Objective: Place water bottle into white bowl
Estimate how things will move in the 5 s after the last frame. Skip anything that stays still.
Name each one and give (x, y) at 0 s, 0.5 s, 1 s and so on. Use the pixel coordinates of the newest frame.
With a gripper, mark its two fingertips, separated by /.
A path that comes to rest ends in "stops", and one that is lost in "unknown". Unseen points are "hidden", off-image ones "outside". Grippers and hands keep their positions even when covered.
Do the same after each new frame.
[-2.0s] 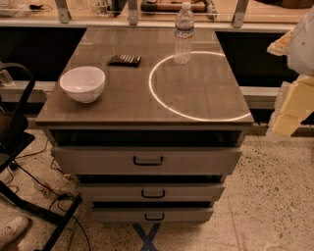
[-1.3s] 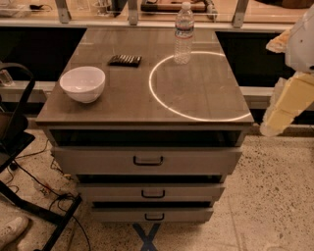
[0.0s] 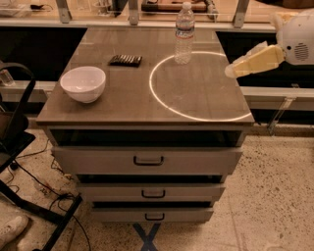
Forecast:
robot gripper: (228, 73)/(234, 64) (222, 68)/(229, 58) (207, 55)/(215, 46) (191, 41)/(200, 32) (185, 36)/(193, 29) (180, 33)/(188, 26) (175, 30)/(183, 25) (170, 31)/(178, 25) (165, 33)/(174, 26) (165, 29)/(176, 23) (166, 28)/(176, 22)

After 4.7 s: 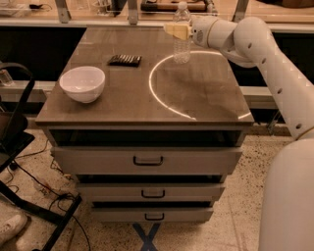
clear plastic water bottle: (182, 34) (180, 34) (179, 35) (176, 29) (173, 12) (166, 2) (150, 1) (134, 12) (109, 22) (99, 24) (91, 29)
robot gripper: (165, 28)/(177, 22) (166, 28)/(176, 22) (166, 28)/(174, 22) (166, 21)/(173, 17) (162, 2)/(170, 0) (154, 0)/(162, 0) (134, 0)/(143, 0) (116, 1)/(126, 0) (89, 10)/(100, 4) (79, 12)/(91, 6) (71, 18)/(83, 11)

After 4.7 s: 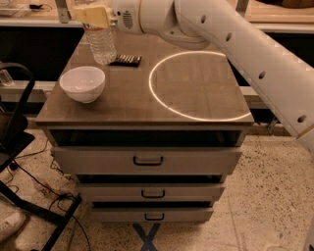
clear plastic water bottle: (96, 25) (89, 31) (81, 37) (76, 42) (78, 49) (80, 56) (80, 57) (78, 55) (78, 57) (79, 61) (79, 63)
robot gripper: (76, 13)/(87, 7) (68, 20)/(80, 13) (61, 27)/(73, 20) (56, 33)/(68, 25) (59, 39)/(71, 30) (61, 47)/(73, 38) (61, 49)/(73, 40) (60, 46)/(72, 38) (59, 49)/(71, 40) (60, 53)/(72, 45) (60, 56)/(72, 47)

